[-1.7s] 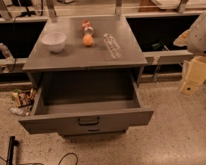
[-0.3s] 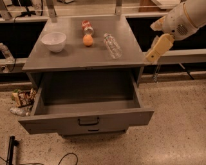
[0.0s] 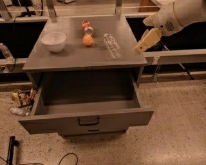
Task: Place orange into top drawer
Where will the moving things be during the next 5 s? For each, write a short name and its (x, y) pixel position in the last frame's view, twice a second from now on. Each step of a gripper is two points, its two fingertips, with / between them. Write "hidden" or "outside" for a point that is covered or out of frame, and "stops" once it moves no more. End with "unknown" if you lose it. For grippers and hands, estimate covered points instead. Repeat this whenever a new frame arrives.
robot gripper: (135, 53)/(143, 22) (128, 53)/(138, 23) (117, 51)/(126, 24) (101, 46)/(110, 19) (91, 45)/(100, 20) (83, 46)/(92, 23) (80, 46)/(90, 25) (79, 47)/(89, 27) (77, 47)/(87, 30) (80, 45)/(85, 37) (82, 42)/(85, 35)

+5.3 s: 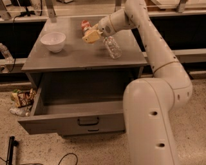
orange: (90, 37) (90, 41) (87, 48) (84, 45) (81, 53) (80, 74) (81, 93) (82, 94) (83, 95) (84, 99) (86, 103)
robot gripper: (83, 40)/(86, 33) (83, 45)/(84, 37) (79, 53)/(79, 45) (76, 49)/(77, 41) (71, 56)/(74, 48) (69, 78)/(73, 70) (71, 98)/(75, 90) (73, 98)/(76, 90) (76, 99)/(79, 91) (76, 103)/(80, 93) (75, 108)/(80, 94)

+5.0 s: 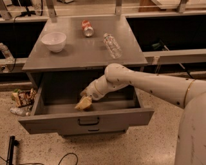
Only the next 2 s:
orange: (86, 103) (89, 104) (90, 105) (93, 107) (94, 107)
robot gripper: (75, 108)/(80, 94) (75, 109)/(85, 87) (77, 99)/(82, 87) (82, 84)/(83, 81) (84, 67)/(85, 65)

